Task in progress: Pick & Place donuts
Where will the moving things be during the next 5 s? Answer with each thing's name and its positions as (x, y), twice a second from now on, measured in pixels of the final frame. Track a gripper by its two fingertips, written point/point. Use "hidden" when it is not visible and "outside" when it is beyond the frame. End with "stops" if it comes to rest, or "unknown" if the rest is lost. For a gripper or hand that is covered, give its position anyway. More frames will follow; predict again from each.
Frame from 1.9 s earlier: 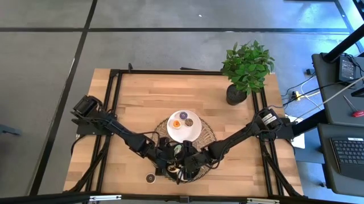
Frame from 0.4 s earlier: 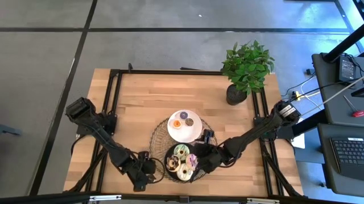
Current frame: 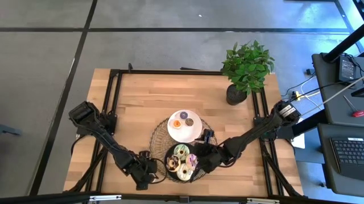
small chocolate donut: (151, 178) (151, 178) hidden hidden hidden hidden hidden hidden hidden hidden (184, 130)
robot's left gripper: (152, 169)/(151, 178) (151, 173)/(151, 178) (156, 169)/(156, 170) (172, 141)/(172, 141) (180, 128)/(180, 128) (183, 127)/(183, 127) (185, 128)/(185, 129) (185, 127)/(185, 128) (185, 126)/(185, 129) (185, 125)/(185, 129) (177, 125)/(177, 130)
robot's right gripper: (193, 150)/(195, 140) (192, 149)/(195, 139) (206, 140)/(212, 131) (196, 165)/(196, 153) (205, 157)/(203, 145) (208, 145)/(208, 134) (208, 145)/(208, 134) (209, 146)/(208, 135) (203, 137)/(205, 127) (195, 131)/(197, 122) (203, 145)/(201, 136)

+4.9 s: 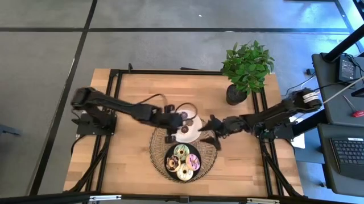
robot's left gripper: (180, 124)/(180, 128) (161, 134)/(161, 138) (149, 130)/(148, 135) (140, 125)/(139, 129) (140, 122)/(139, 126) (139, 118)/(138, 122) (143, 121)/(142, 125) stops
robot's right gripper: (198, 140)/(198, 131) (220, 145)/(217, 136) (223, 141)/(220, 131) (225, 139)/(222, 128) (228, 131)/(225, 121) (231, 128)/(228, 118) stops

